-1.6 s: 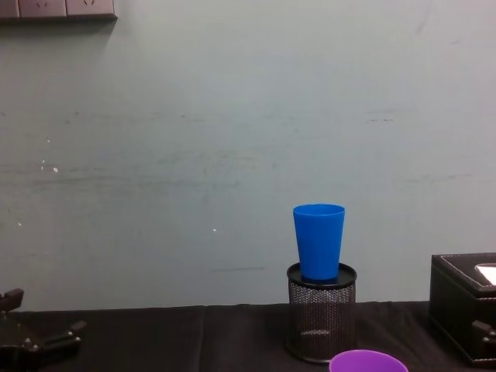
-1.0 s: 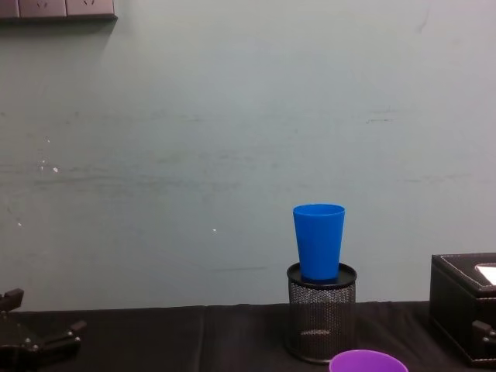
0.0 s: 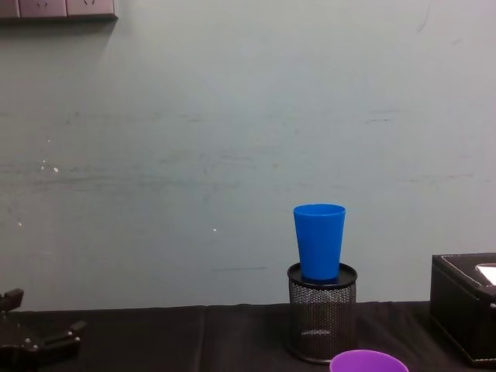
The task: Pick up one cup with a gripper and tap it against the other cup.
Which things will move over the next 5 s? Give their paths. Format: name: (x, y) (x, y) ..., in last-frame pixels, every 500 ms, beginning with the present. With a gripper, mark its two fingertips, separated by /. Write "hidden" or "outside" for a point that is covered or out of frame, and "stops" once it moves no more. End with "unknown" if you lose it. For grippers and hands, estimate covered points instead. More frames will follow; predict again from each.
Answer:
purple plastic cup: (368, 368) (368, 368) (368, 368) (368, 368) (368, 368) (368, 368) (364, 352) (356, 306) (355, 281) stops
right gripper: (482, 293)/(494, 271) (432, 321)/(463, 304) (381, 349)/(430, 336) (340, 370)/(400, 362) (336, 370)/(388, 361) (334, 370)/(383, 362) (329, 354)/(378, 331) (322, 284)/(374, 267) (322, 256)/(374, 241) stops

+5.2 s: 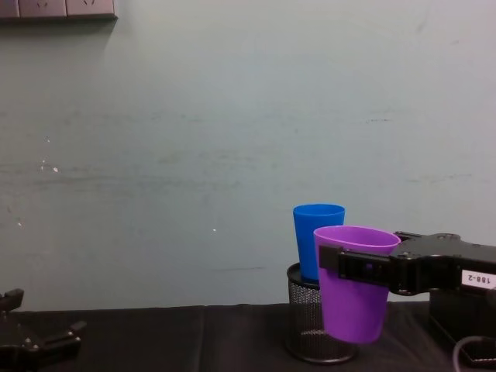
purple plastic cup: (355, 281) (355, 281) (355, 281) (355, 281) (347, 275) (338, 269) (330, 263) (327, 252) (327, 248) stops
black mesh pen holder: (322, 314) (322, 314) (322, 314) (322, 314) (322, 314) (322, 314) (321, 312) (321, 306) stops
right gripper: (322, 257)/(374, 242) (322, 257)/(374, 242) (322, 257)/(374, 242) (322, 257)/(374, 242) (316, 253)/(364, 240) (309, 249)/(355, 237) (303, 244)/(346, 234) (300, 232)/(341, 225) (301, 227)/(342, 220) stops

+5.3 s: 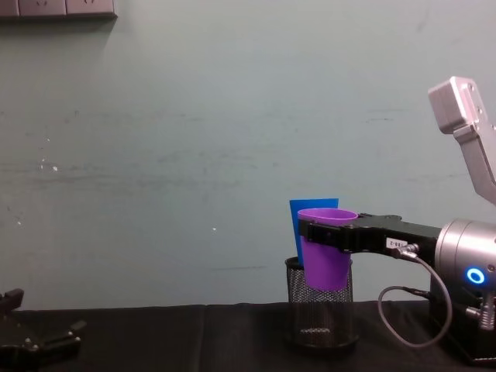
purple plastic cup: (327, 248) (327, 248) (327, 248) (327, 248) (327, 248) (327, 248) (325, 255) (322, 263) (326, 265) (330, 271) (337, 282)
black mesh pen holder: (320, 304) (320, 304) (320, 304) (320, 304) (320, 304) (320, 304) (321, 308) (321, 313) stops
right gripper: (301, 228)/(342, 221) (301, 228)/(342, 221) (301, 228)/(342, 221) (301, 228)/(342, 221) (301, 228)/(342, 221) (301, 228)/(342, 221) (298, 235)/(341, 227) (295, 241)/(340, 234) (297, 242)/(344, 233) (300, 248)/(349, 236) (305, 259)/(358, 244)

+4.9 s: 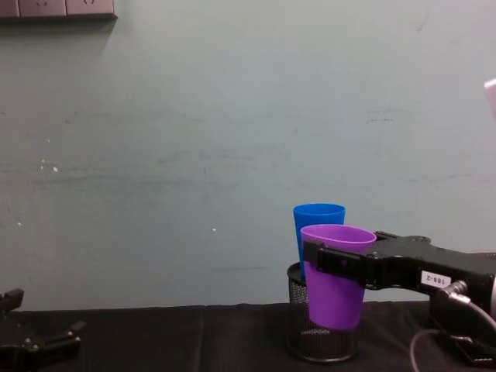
purple plastic cup: (336, 275) (339, 312) (343, 352) (343, 365) stops
right gripper: (305, 251)/(357, 238) (306, 290)/(360, 270) (312, 353)/(364, 325) (308, 370)/(360, 356) (305, 370)/(360, 351) (302, 370)/(361, 345) (343, 320)/(407, 295) (367, 359)/(426, 331) (364, 370)/(423, 352) stops

